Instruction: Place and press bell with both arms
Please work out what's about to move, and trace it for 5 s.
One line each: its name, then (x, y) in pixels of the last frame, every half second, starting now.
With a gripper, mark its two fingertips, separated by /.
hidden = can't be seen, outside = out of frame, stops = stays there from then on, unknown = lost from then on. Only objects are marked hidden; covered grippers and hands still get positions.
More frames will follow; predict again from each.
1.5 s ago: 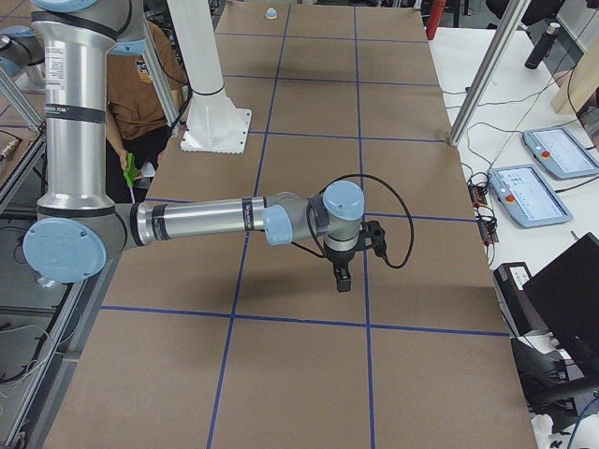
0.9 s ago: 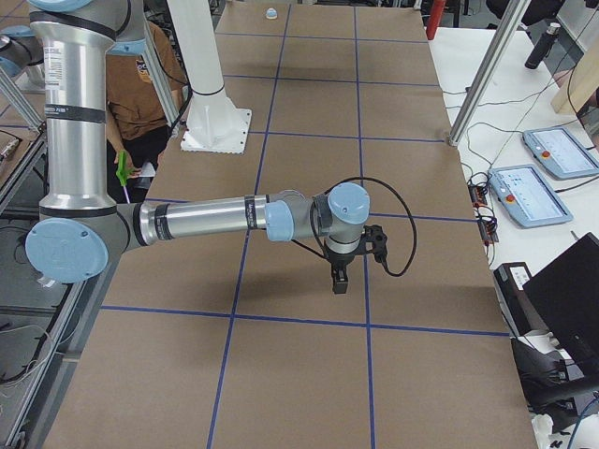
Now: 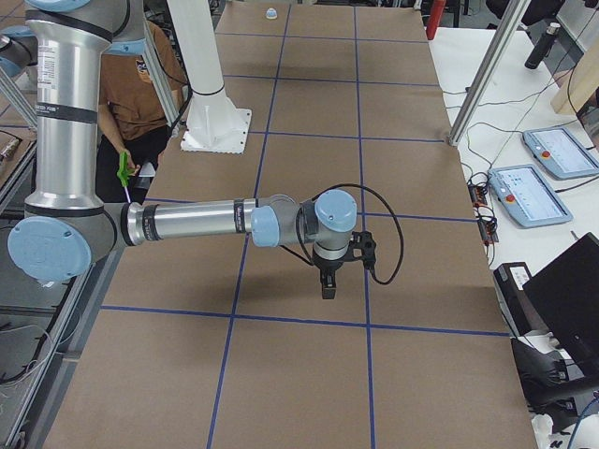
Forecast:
robot's left gripper: outside/(316, 4) outside/(311, 4) (308, 2)/(305, 9) (290, 9)/(288, 15) (275, 11)/(273, 18) (269, 12)/(268, 19) stops

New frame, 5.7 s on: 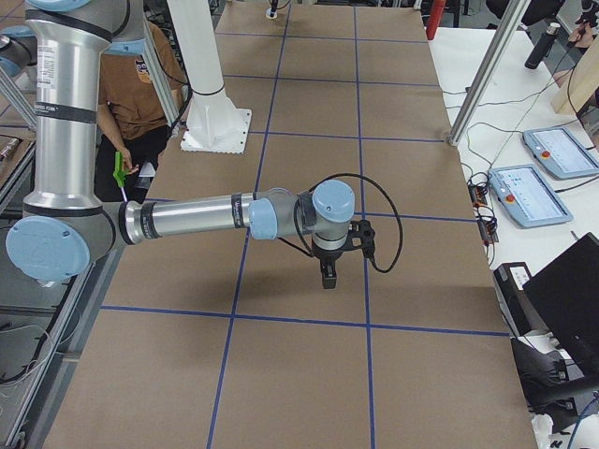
small blue and white bell: (271, 13) (286, 11) (301, 8) (316, 6) (328, 25) (334, 50) (330, 84) (327, 119) (325, 131) stops
robot's left gripper: (266, 16)/(265, 21) (269, 18)/(268, 22) (285, 15)/(284, 19) (310, 9)/(310, 13) (330, 27)/(329, 33) (324, 71)/(325, 78) (323, 113)/(325, 122) (323, 126)/(325, 135) (321, 128)/(323, 138) stops

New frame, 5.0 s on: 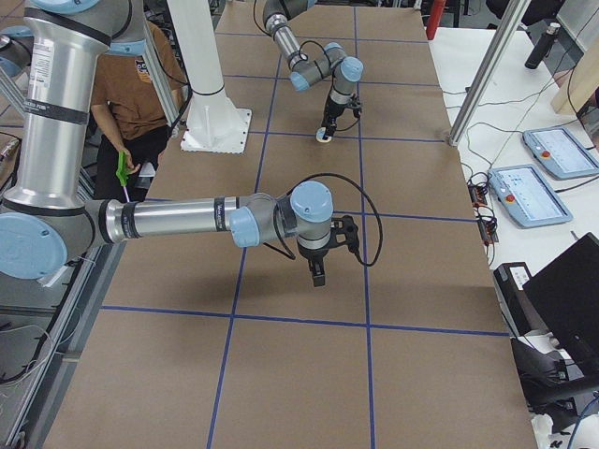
robot's left gripper: (320, 131)/(321, 142) (329, 122)/(332, 135) (334, 100)/(337, 110) (329, 81)/(329, 90) (326, 67)/(326, 76) (325, 62)/(325, 70) (325, 62)/(324, 70) (325, 62)/(324, 71) (325, 62)/(324, 71) (325, 62)/(324, 71) (325, 56)/(324, 65)
robot's right gripper: (311, 251)/(317, 280) (325, 229)/(331, 257) (341, 174)/(340, 196) (323, 129)/(320, 146) (320, 125)/(319, 133) (320, 128)/(320, 128) (321, 130)/(321, 130) (323, 131)/(323, 131) (322, 131)/(322, 131) (333, 127)/(333, 127) (337, 165)/(337, 165)

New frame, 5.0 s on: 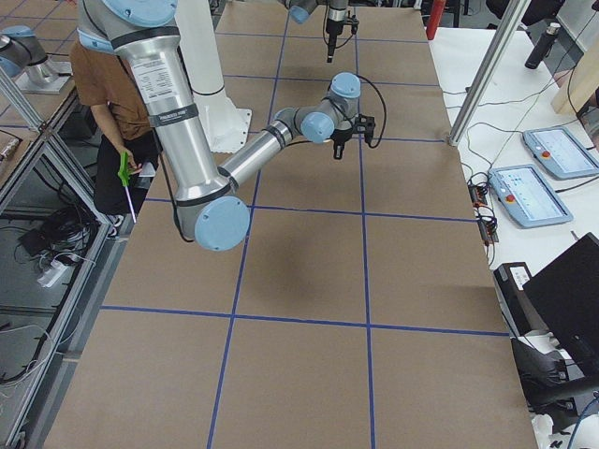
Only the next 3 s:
robot's left gripper: (325, 56)/(324, 65) (322, 33)/(319, 41) (320, 7)/(315, 15) outside/(314, 7) stops
robot's right gripper: (337, 165)/(337, 165) (334, 228)/(334, 228) (325, 270)/(325, 274) (321, 275)/(323, 293) (323, 266)/(326, 297) stops

